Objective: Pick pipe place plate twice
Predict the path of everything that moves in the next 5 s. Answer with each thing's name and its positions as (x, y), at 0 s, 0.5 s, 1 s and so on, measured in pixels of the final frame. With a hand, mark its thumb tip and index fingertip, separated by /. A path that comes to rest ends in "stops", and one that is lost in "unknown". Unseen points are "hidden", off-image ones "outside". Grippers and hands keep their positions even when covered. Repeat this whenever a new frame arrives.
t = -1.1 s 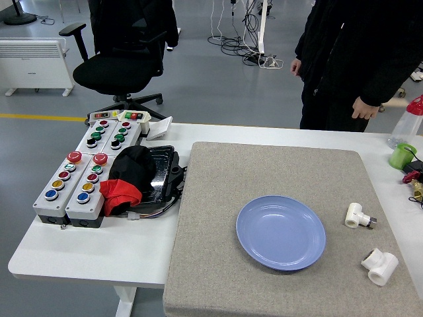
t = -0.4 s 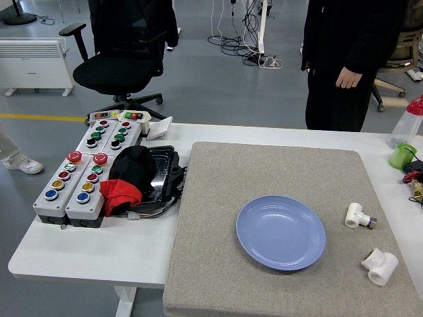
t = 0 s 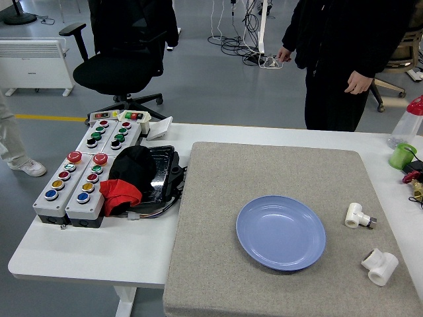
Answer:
white tee pipe fitting: (381, 267) (381, 267) (381, 267) (373, 258) (338, 225) (270, 221) (262, 224) (265, 222) stops
robot hand: outside (362, 269)/(385, 223) (363, 281)/(377, 238) (358, 271)/(363, 239) (324, 241)/(328, 207) (260, 238)/(259, 205) (249, 238)/(250, 199) (256, 224)/(266, 175) (308, 207)/(321, 164) (338, 223)/(346, 190) (345, 225)/(344, 199)
human hand on the left: (280, 62)/(274, 62) (286, 67)/(281, 65) (293, 67)/(290, 67) (282, 68)/(280, 70) (255, 68)/(250, 67) (263, 72)/(259, 71) (268, 70)/(264, 69) stops
human hand on the right: (348, 83)/(345, 92) (354, 103)/(350, 110) (347, 122)/(343, 129) (336, 108)/(332, 116) (338, 96)/(335, 103) (347, 100)/(345, 104) (343, 102)/(345, 105) stops

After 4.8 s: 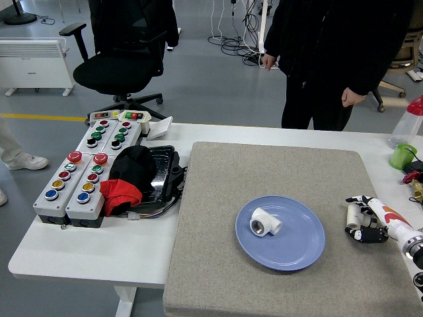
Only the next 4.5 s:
white pipe valve with metal cap: (360, 217) (358, 209) (309, 219) (291, 230) stops
robot hand: (346, 229)/(346, 200) (344, 220)/(342, 196) (297, 232)/(291, 208) (284, 248)/(283, 199) (310, 209)/(326, 163) (326, 186)/(352, 141) outside outside (420, 231)/(399, 205) (415, 221)/(393, 209)
human hand on the left: (268, 71)/(264, 68) (269, 71)/(265, 68) (270, 69)/(267, 67) (273, 69)/(270, 67) (268, 71)/(265, 69) (260, 73)/(257, 71) (252, 73)/(249, 71) (250, 76)/(247, 72) (262, 76)/(256, 76) (280, 103)/(270, 108)
human hand on the right: (342, 102)/(344, 106) (341, 102)/(343, 106) (338, 102)/(340, 106) (334, 100)/(336, 106) (332, 94)/(334, 99) (330, 89)/(332, 94) (330, 87)/(332, 92) (336, 99)/(338, 104) (354, 121)/(357, 125) (363, 123)/(366, 127)

